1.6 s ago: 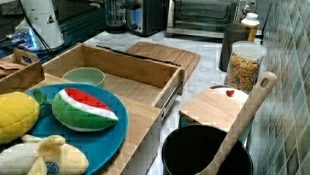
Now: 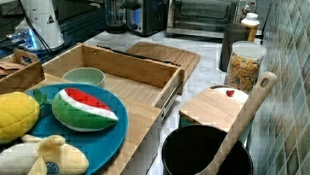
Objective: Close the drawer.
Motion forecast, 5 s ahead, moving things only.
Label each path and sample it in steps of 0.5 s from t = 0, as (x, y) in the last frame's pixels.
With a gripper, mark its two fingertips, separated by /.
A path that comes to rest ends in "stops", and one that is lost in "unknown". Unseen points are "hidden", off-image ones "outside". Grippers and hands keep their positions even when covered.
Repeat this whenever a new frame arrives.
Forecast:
wooden drawer with black handle: (115, 81) (115, 81) (115, 81) (115, 81) (115, 81) (114, 82) (109, 86) (99, 97) (84, 112) (73, 125) (73, 125)
light green bowl: (84, 81) (84, 81) (84, 81) (84, 81) (84, 81) (83, 81) (78, 85) hidden hidden hidden hidden
black robot gripper: outside outside (154, 61)/(156, 60) (151, 61)/(154, 60) (148, 61)/(150, 60) (145, 62)/(147, 61) (141, 65)/(143, 64) (131, 74)/(134, 73) (119, 86)/(122, 85) (108, 96)/(112, 95) (108, 96)/(112, 95)

